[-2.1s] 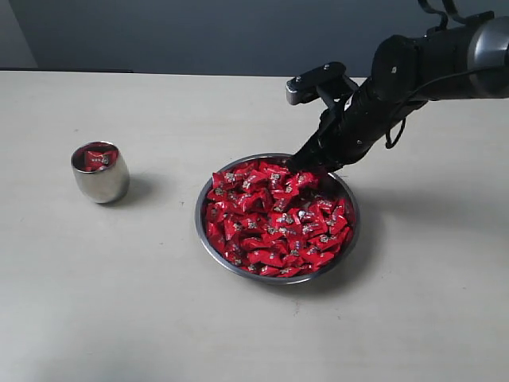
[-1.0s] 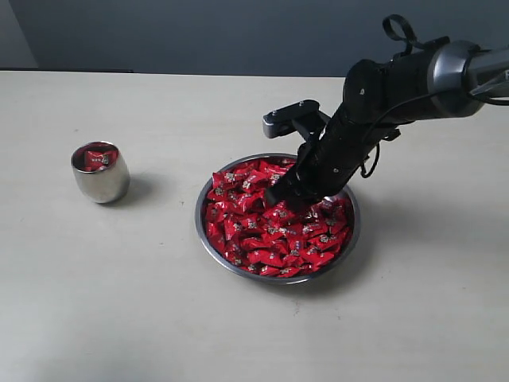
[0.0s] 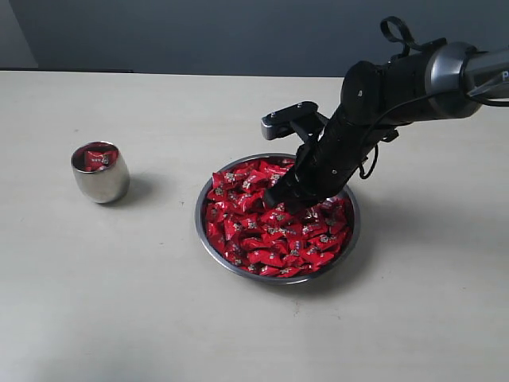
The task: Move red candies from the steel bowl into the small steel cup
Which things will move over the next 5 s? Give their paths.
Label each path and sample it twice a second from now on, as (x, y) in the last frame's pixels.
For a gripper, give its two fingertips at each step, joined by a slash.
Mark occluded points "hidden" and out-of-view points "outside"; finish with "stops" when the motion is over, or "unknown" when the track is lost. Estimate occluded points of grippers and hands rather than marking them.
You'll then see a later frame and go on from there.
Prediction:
red wrapped candy: hidden hidden hidden (279, 195) (279, 196) (282, 196) (284, 201) (285, 202) (289, 203) (293, 193) hidden
robot's right gripper: (288, 210)/(302, 203) (283, 209)/(301, 199) (280, 209)/(299, 200) (278, 196)/(297, 188) (279, 199)/(298, 191) (291, 201)/(312, 193) (293, 208)/(314, 200) (293, 213)/(311, 206) (306, 209)/(306, 209) (309, 200)/(309, 200) (303, 171)/(303, 171)

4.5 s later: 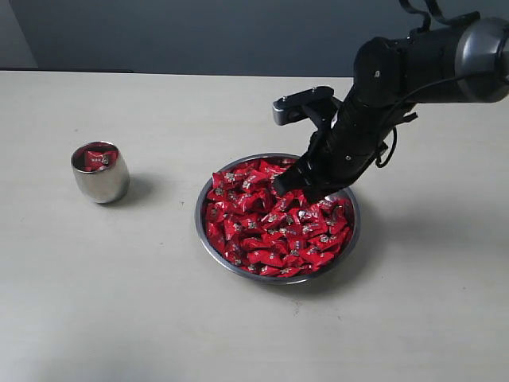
red wrapped candy: (293, 193) hidden hidden hidden hidden (97, 136) (90, 139) (91, 146) (93, 153) (94, 160) (94, 162)
robot's right gripper: (309, 200)/(309, 200) (303, 171)/(303, 171) (287, 152)/(287, 152) (232, 151)/(232, 151) (173, 129)/(173, 129) (101, 141)/(101, 141) (86, 142)/(86, 142) (91, 154)/(91, 154) (85, 159)/(107, 146) (85, 157)/(108, 145) (92, 126)/(93, 126)

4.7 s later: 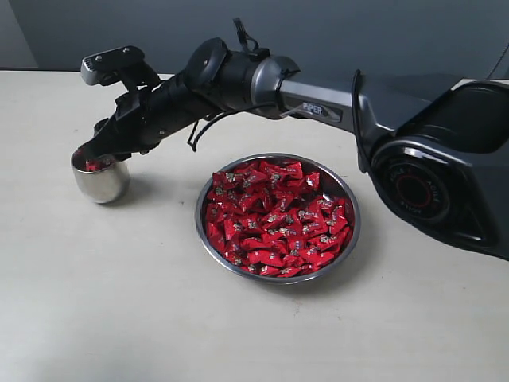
robot's right gripper: (88, 153)/(110, 142) (98, 130)/(99, 130) (145, 121)/(145, 121) (234, 136)/(234, 136) (284, 181)/(284, 181) (287, 196)/(287, 196) (277, 209)/(277, 209) (280, 206)/(280, 206) (301, 147)/(302, 147) (374, 188)/(374, 188) (343, 204)/(343, 204)

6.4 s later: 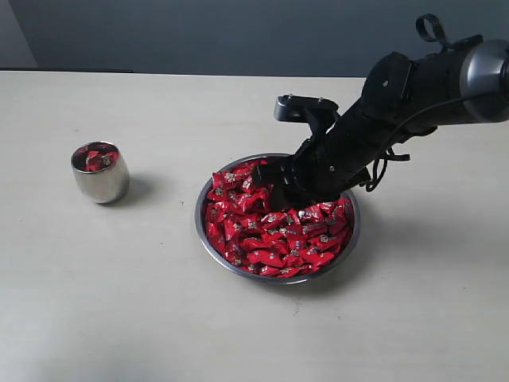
red wrapped candy: (249, 201) (249, 201) (249, 201) (249, 202) (249, 203) (250, 204) (252, 200) (255, 196) hidden hidden (272, 131)
robot's right gripper: (269, 205)/(293, 204) (266, 217)/(290, 217) (254, 216)/(277, 218) (254, 217)/(277, 218) (256, 219)/(279, 219) (254, 221)/(277, 221) (267, 222)/(268, 222) (268, 216)/(269, 216) (287, 172)/(288, 172) (331, 199)/(332, 199) (297, 156)/(298, 156)

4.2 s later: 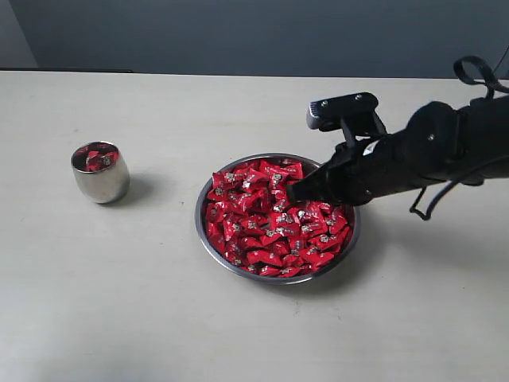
red wrapped candy: hidden hidden (267, 131) (199, 131) (130, 131) (99, 140) (94, 150) (96, 154) (99, 155) (103, 154) (104, 154)
robot's right gripper: (316, 191)/(317, 190) (321, 179)/(322, 179) (272, 133)/(272, 133) (193, 125)/(194, 124) (124, 132)/(125, 132) (92, 148)/(93, 147) (98, 145)/(98, 145) (88, 154)/(111, 139) (86, 151)/(110, 137) (71, 145)/(96, 129) (80, 128)/(104, 112)

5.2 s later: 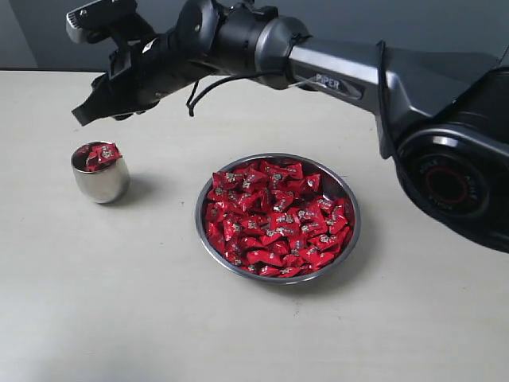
robot's right gripper: (88, 111)/(109, 99) (131, 92)/(131, 92) (251, 120)/(251, 120) (314, 154)/(314, 154) (313, 159)/(313, 159) (312, 179)/(312, 179) (325, 141)/(325, 141) (433, 166)/(433, 166) (413, 157)/(413, 157) (368, 151)/(369, 151) (309, 171)/(309, 171)

